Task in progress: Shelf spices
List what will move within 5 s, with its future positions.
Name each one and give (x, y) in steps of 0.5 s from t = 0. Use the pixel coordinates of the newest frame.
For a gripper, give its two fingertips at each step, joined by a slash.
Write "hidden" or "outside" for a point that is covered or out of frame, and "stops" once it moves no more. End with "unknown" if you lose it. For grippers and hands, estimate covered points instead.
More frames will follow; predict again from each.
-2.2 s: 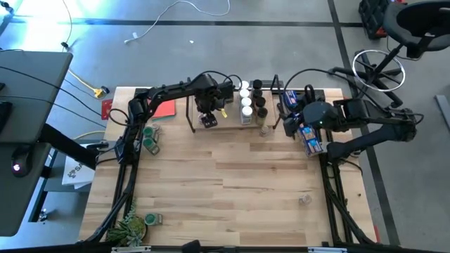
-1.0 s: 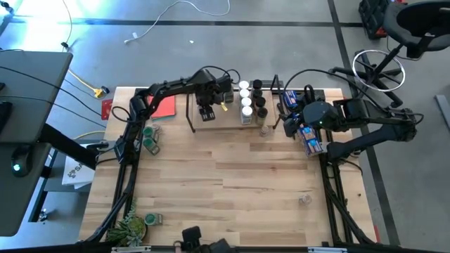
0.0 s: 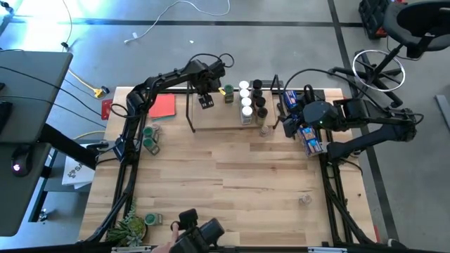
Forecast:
clear spice jar: (304, 200) (304, 200) (304, 200) (304, 200) hidden hidden hidden (228, 136) hidden hidden hidden
robot's left gripper: (201, 90)/(205, 100) (211, 80)/(216, 90) (218, 83)/(224, 95) (215, 85)/(221, 97) (206, 87)/(212, 99) (185, 73)/(194, 85) (178, 73)/(186, 85) (184, 85)/(189, 99) (199, 108)/(207, 117) (220, 151)/(230, 158) (220, 137)/(229, 143)
robot's right gripper: (278, 117)/(287, 111) (289, 152)/(293, 142) (302, 199)/(299, 188) (310, 206)/(307, 195) (306, 207)/(305, 198) (282, 182)/(283, 177) (239, 155)/(239, 155) (244, 153)/(244, 153) (281, 153)/(281, 153) (288, 151)/(288, 151) (302, 148)/(302, 148)

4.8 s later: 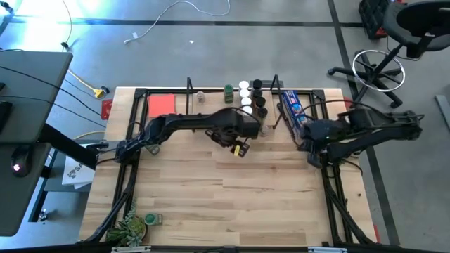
robot's left gripper: (221, 143)/(231, 149) (218, 132)/(227, 139) (219, 141)/(228, 147) (223, 138)/(233, 142) (225, 136)/(234, 139) (224, 141)/(229, 144) (220, 168)/(224, 173) (204, 176)/(209, 180) (203, 172)/(209, 178) (202, 163)/(206, 174) (211, 171)/(215, 183)
robot's right gripper: (298, 150)/(298, 150) (306, 144)/(306, 144) (306, 144)/(306, 144) (306, 144)/(306, 144) (306, 144)/(306, 144) (305, 144)/(305, 144) (304, 142)/(304, 142) (301, 142)/(301, 142) (296, 140)/(296, 140) (293, 143)/(293, 143) (293, 144)/(293, 144)

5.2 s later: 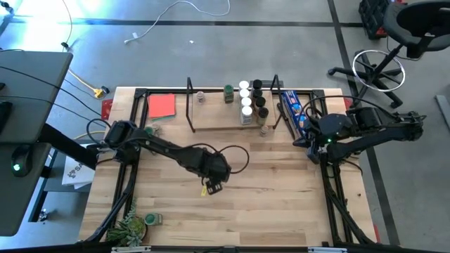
robot's left gripper: (211, 167)/(216, 179) (213, 161)/(217, 173) (216, 165)/(219, 172) (217, 167)/(218, 168) (199, 171)/(202, 181) (208, 165)/(213, 178) (212, 164)/(216, 173) (213, 168)/(215, 173) (206, 163)/(206, 164) (195, 173)/(199, 186) (200, 171)/(205, 184)

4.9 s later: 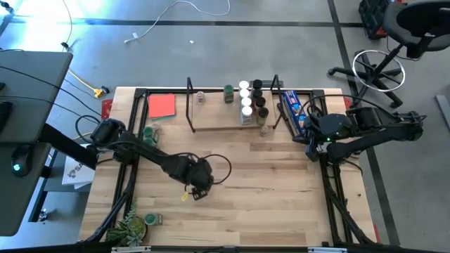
robot's left gripper: (197, 172)/(202, 185) (203, 172)/(206, 184) (203, 177)/(205, 184) (213, 141)/(217, 148) (202, 107)/(207, 112) (202, 103)/(208, 108) (208, 102)/(212, 109) (206, 104)/(207, 112) (203, 103)/(203, 111) (202, 102)/(202, 110) (202, 98)/(202, 110)

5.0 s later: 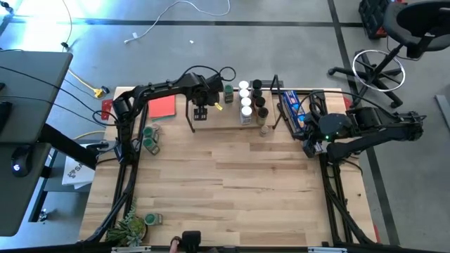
robot's left gripper: (202, 98)/(202, 110) (210, 97)/(214, 109) (210, 106)/(216, 119) stops
robot's right gripper: (292, 136)/(292, 136) (287, 147)/(288, 143) (265, 142)/(268, 134) (261, 137)/(263, 129) (261, 138)/(263, 130) (261, 136)/(264, 128) (257, 136)/(259, 127) (266, 136)/(267, 127) (264, 134)/(265, 126) (263, 138)/(264, 130) (262, 149)/(262, 141)

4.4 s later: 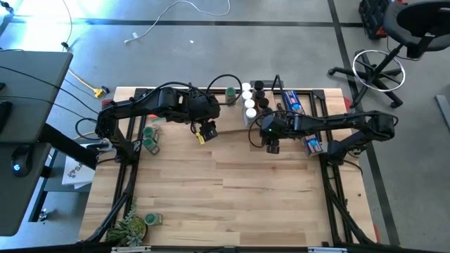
clear spice jar with pale lid: hidden hidden hidden (202, 104) (202, 104) (202, 104) (202, 104) (203, 97) stops
clear spice jar: hidden hidden hidden (202, 115) (202, 115) (202, 115) hidden hidden hidden (202, 105) (202, 105)
robot's left gripper: (208, 107)/(214, 121) (208, 107)/(214, 121) (201, 107)/(207, 121) (189, 104)/(196, 118) (195, 128)/(200, 142) (198, 145)/(202, 154) (196, 138)/(198, 141) (195, 128)/(197, 131) (195, 128)/(196, 131) (215, 150)/(214, 154) (238, 156)/(234, 168)
robot's right gripper: (264, 138)/(265, 130) (262, 145)/(262, 137) (255, 165)/(254, 157) (232, 166)/(229, 158) (262, 146)/(263, 136) (301, 120)/(306, 112) (295, 122)/(300, 114) (290, 125)/(295, 117) (289, 126)/(294, 117) (289, 126)/(294, 117) (290, 132)/(294, 123)

